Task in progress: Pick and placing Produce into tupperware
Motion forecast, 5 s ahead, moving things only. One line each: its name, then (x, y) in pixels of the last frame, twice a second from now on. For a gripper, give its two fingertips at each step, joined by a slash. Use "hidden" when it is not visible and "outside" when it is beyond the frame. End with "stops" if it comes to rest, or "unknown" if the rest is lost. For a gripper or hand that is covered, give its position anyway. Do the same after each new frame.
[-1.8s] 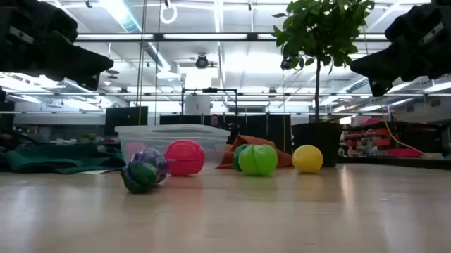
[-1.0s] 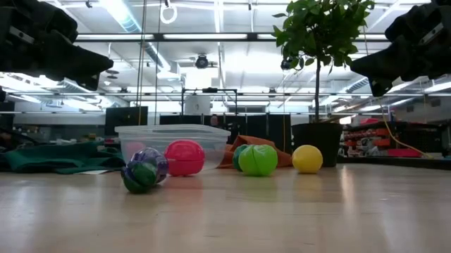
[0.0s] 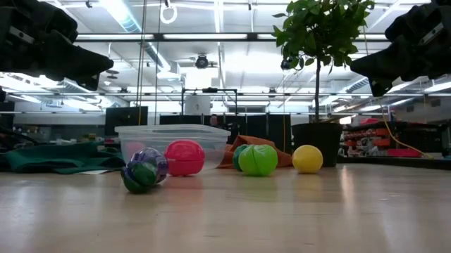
left gripper: (113, 62)/(111, 65) (113, 62)/(111, 65) (113, 62)/(111, 65) (113, 62)/(111, 65) (113, 62)/(111, 65) (113, 62)/(111, 65) (113, 62)/(111, 65) (113, 62)/(111, 65) (113, 62)/(111, 65) (115, 60)/(114, 64) (125, 53)/(124, 57)
right gripper: (350, 64)/(352, 68) (350, 64)/(352, 68) (350, 64)/(352, 68) (350, 64)/(352, 68) (350, 64)/(352, 68) (350, 64)/(352, 68) (350, 64)/(352, 68) (350, 64)/(352, 68) (350, 64)/(352, 68) (348, 62)/(350, 66) (339, 51)/(339, 54)

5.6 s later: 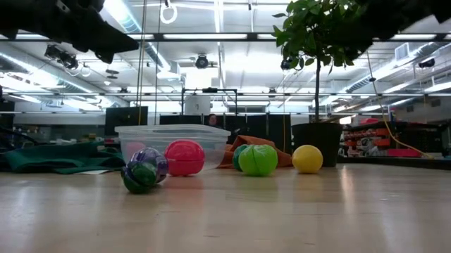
left gripper: (138, 44)/(137, 48) (136, 40)/(135, 44) (135, 35)/(133, 39) (134, 45)/(132, 49) (134, 55)/(131, 59) (140, 60)/(137, 64) (153, 59)/(150, 63) (163, 57)/(160, 62) (163, 61)/(160, 65) stops
right gripper: (327, 37)/(326, 40) (327, 42)/(323, 40) (319, 49)/(314, 46) (319, 76)/(306, 73) (318, 104)/(298, 100) (317, 114)/(295, 110) (316, 114)/(294, 111) (317, 124)/(294, 120) (324, 146)/(295, 142) (327, 164)/(296, 159) (323, 160)/(295, 155)

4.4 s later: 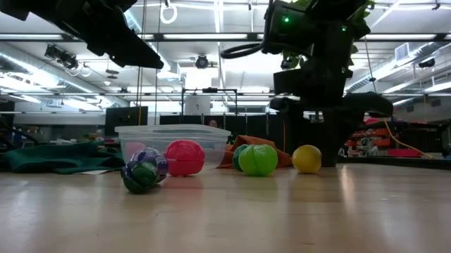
yellow toy lemon: (307, 159) (305, 154) (304, 148) (278, 115) (259, 86) (247, 83) (226, 73) (187, 84) (187, 111) (186, 129) (184, 137)
left gripper: (163, 64)/(161, 68) (163, 64)/(160, 68) (163, 65)/(160, 69) (161, 68)/(158, 72) (158, 73)/(155, 77) (149, 53)/(146, 58) (139, 47)/(136, 51) (128, 58)/(126, 62) (121, 68)/(119, 72) stops
right gripper: (328, 164)/(297, 160) (324, 160)/(295, 156) (319, 156)/(294, 151) (288, 122)/(268, 118) (268, 93)/(251, 89) (254, 90)/(240, 86) (230, 79)/(219, 76) (189, 91)/(185, 87) (185, 117)/(185, 114) (183, 134)/(185, 132) (183, 143)/(185, 140)

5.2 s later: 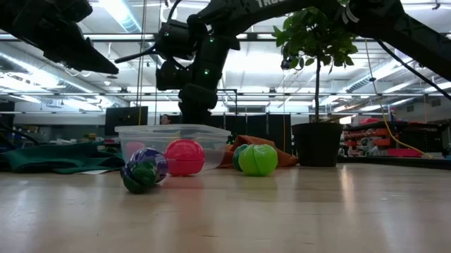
left gripper: (118, 70)/(116, 74) (114, 77)/(111, 81) (114, 77)/(111, 81) (114, 77)/(111, 81) (114, 77)/(111, 81) (114, 77)/(111, 81) (113, 72)/(111, 77) (113, 62)/(110, 67) (114, 56)/(111, 61) (116, 53)/(114, 59) (122, 53)/(119, 59)
right gripper: (183, 145)/(185, 143) (183, 145)/(185, 143) (183, 145)/(185, 143) (187, 155)/(188, 151) (187, 162)/(187, 158) (190, 145)/(190, 142) (199, 97)/(197, 94) (218, 48)/(215, 46) (246, 53)/(242, 50) (274, 106)/(269, 102) (276, 129)/(271, 126)

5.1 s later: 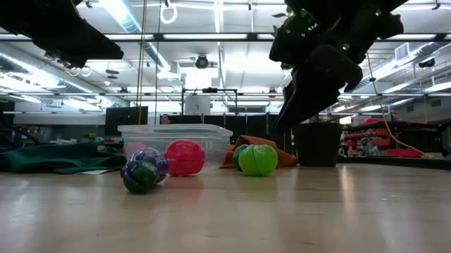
light green toy cabbage: (258, 160) (258, 160) (258, 160) (258, 160) (259, 160) (258, 160) (256, 152) (238, 124) (220, 97) (204, 84) (192, 104)
left gripper: (123, 53)/(121, 59) (123, 53)/(121, 59) (123, 53)/(121, 59) (123, 56)/(120, 61) (122, 58)/(119, 63) (121, 60)/(118, 65) (121, 60)/(118, 65) (121, 61)/(118, 66) (121, 61)/(118, 66) (124, 64)/(122, 69) (126, 68)/(123, 73)
right gripper: (276, 132)/(271, 129) (274, 130)/(267, 130) (271, 132)/(262, 132) (257, 158)/(254, 154) (251, 169)/(248, 164) (246, 169)/(247, 164) (244, 158)/(244, 154) (225, 129)/(227, 126) (207, 99)/(211, 99) (190, 83)/(195, 85) (176, 106)/(184, 107)

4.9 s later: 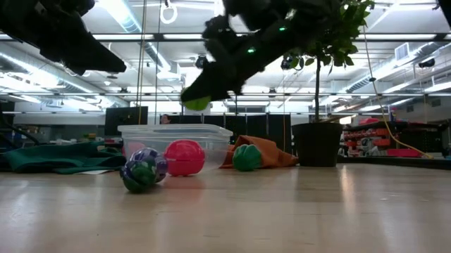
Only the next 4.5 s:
light green toy cabbage: (196, 98) (178, 130) (187, 141) (191, 147) (191, 148) stops
left gripper: (126, 67)/(123, 72) (124, 71)/(121, 76) (123, 71)/(120, 76) (122, 71)/(120, 76) (122, 72)/(119, 77) (122, 72)/(119, 77) (122, 73)/(119, 78) (122, 74)/(119, 79) (125, 74)/(123, 79) (137, 72)/(135, 77)
right gripper: (181, 99)/(187, 100) (156, 131)/(171, 134) (171, 143)/(182, 144) (183, 137)/(192, 137) (192, 118)/(202, 118) (202, 99)/(211, 100) (225, 104)/(230, 105) (258, 125)/(254, 125) (252, 143)/(249, 141) (250, 145)/(247, 143)

